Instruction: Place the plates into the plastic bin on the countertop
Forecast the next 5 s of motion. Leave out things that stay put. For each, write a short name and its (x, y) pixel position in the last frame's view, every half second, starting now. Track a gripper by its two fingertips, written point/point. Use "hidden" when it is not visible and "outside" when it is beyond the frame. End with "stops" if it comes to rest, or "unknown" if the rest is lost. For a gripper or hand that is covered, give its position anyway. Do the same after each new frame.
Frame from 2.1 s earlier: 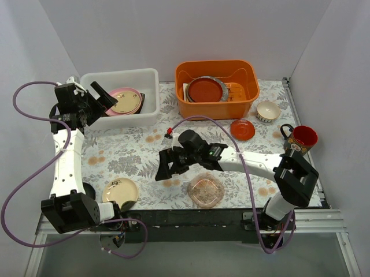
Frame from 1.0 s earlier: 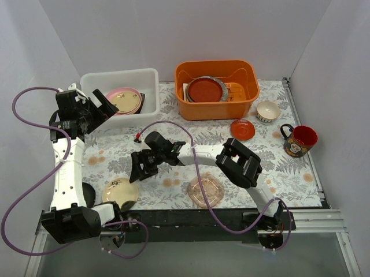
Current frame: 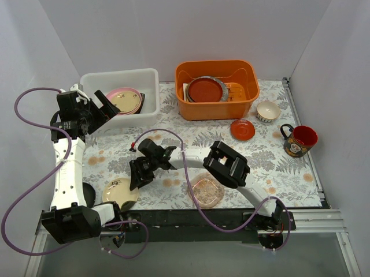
cream plate with dark patch: (120, 194) (127, 190) (133, 185) (144, 163) (155, 152) (160, 144) (162, 140) (165, 140) (164, 138) (164, 127) (158, 108)
robot's left gripper: (103, 122)/(119, 110) (104, 123)/(120, 111) (106, 124)/(123, 112) (113, 134)/(129, 123) (131, 141)/(143, 134) (140, 146)/(151, 141) (153, 146)/(155, 144) (156, 146)/(158, 145) (156, 143)/(157, 143) (156, 132)/(157, 132) (151, 112)/(152, 112)
robot's right gripper: (130, 189)/(136, 189) (134, 190)/(134, 190) (146, 183)/(146, 183) (160, 161)/(160, 161) (171, 152)/(171, 152) (176, 146)/(176, 146) (177, 143)/(177, 143) (173, 142)/(182, 143) (172, 139)/(186, 140) (179, 140)/(192, 141) (183, 142)/(197, 143)

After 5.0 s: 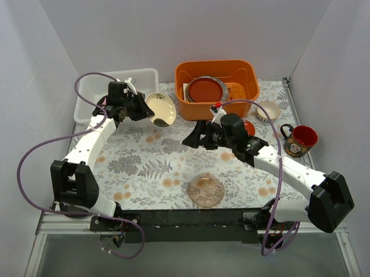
cream plate with dark patch: (160, 109) (142, 96) (132, 91) (127, 89) (125, 95) (125, 98) stops
robot's left gripper: (152, 114)/(153, 113) (130, 97)/(131, 96) (127, 96)/(128, 95) (121, 96)/(122, 95) (121, 102)/(122, 101) (121, 104)/(121, 103) (119, 104)/(120, 102) (118, 107)/(123, 97) (109, 110)/(119, 97) (108, 111)/(118, 97) (104, 98)/(116, 83)
robot's right gripper: (183, 142)/(196, 142) (185, 142)/(198, 143) (187, 145)/(200, 146) (187, 145)/(200, 146) (186, 146)/(200, 147) (186, 146)/(199, 147) stops

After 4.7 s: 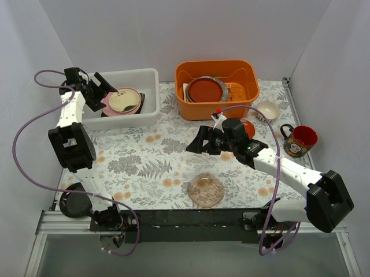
round black plate: (77, 200) (77, 200) (77, 200) (77, 200) (77, 200) (77, 200) (77, 200) (77, 200) (78, 203) (81, 204) (85, 194)
robot's left gripper: (106, 105)/(117, 91) (105, 103)/(116, 88) (95, 125)/(106, 106) (88, 168)/(97, 148) (88, 187)/(97, 170) (89, 192)/(97, 177) (84, 193)/(93, 180) (80, 194)/(88, 182) (85, 190)/(87, 187) (86, 189)/(87, 188) (87, 177)/(88, 176)
robot's right gripper: (187, 148)/(200, 149) (186, 149)/(198, 150) (182, 154)/(194, 154) (181, 155)/(193, 155) stops

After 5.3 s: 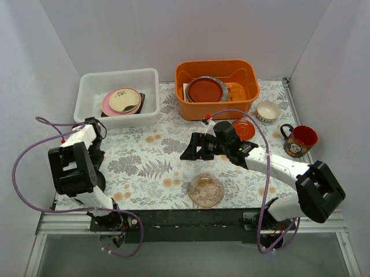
round black plate: (88, 185) (113, 169) (133, 160) (137, 160) stops
robot's left gripper: (95, 171)/(96, 170) (120, 157)/(121, 157) (147, 149)/(148, 148) (151, 150)/(152, 149) (151, 151)/(153, 150) (151, 154)/(153, 154) (156, 147)/(164, 145) (148, 136)/(168, 128) (128, 146)/(144, 133) (119, 165)/(130, 148) (125, 178)/(132, 159)
robot's right gripper: (180, 157)/(192, 157) (180, 157)/(192, 157) (181, 158)/(193, 158) (182, 158)/(194, 157) (182, 159)/(194, 158) (183, 158)/(195, 158) (183, 160)/(196, 159) (183, 160)/(196, 159) (183, 160)/(196, 159) (184, 161)/(197, 160) (187, 160)/(201, 160)

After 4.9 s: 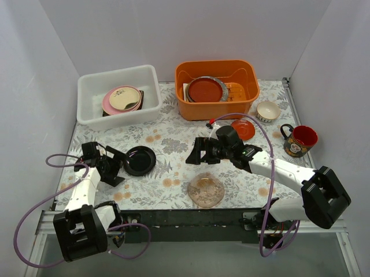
round black plate: (139, 160) (139, 160) (139, 160) (140, 160) (142, 158) (144, 157) (141, 150) (137, 132) (132, 108) (120, 90) (119, 89)
robot's left gripper: (124, 178)/(131, 159) (129, 177)/(134, 160) (133, 176)/(137, 163) (138, 175)/(141, 166) (140, 173)/(140, 171) (140, 172)/(140, 171) (135, 162)/(136, 160) (131, 147)/(131, 145) (126, 122)/(126, 121) (114, 101)/(115, 100) (112, 98)/(113, 97)
robot's right gripper: (186, 161)/(200, 160) (197, 155)/(212, 155) (208, 156)/(225, 156) (213, 154)/(231, 154) (216, 156)/(233, 156) (218, 159)/(236, 159) stops

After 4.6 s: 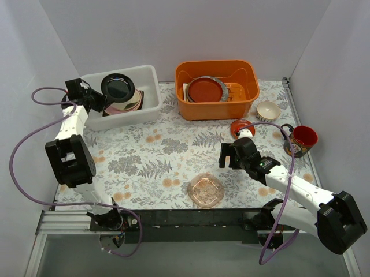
round black plate: (118, 88) (119, 90) (121, 94) (122, 95) (123, 96) (120, 99) stops
robot's left gripper: (113, 101)/(113, 100) (113, 100)/(113, 98) (115, 104)/(115, 103) (117, 106)/(117, 105) (118, 107)/(119, 102) (114, 110)/(119, 98) (108, 89)/(117, 75) (141, 102)/(152, 92) (167, 134)/(181, 127) (176, 171)/(191, 166) (185, 183)/(200, 179)
robot's right gripper: (220, 160)/(238, 160) (220, 160)/(238, 160) (220, 161)/(238, 161) (220, 161)/(238, 161) (220, 162)/(238, 162) (220, 163)/(238, 162) (219, 162)/(237, 162) (219, 161)/(237, 161) (218, 166)/(235, 166) (212, 176)/(228, 174) (212, 180)/(226, 178)

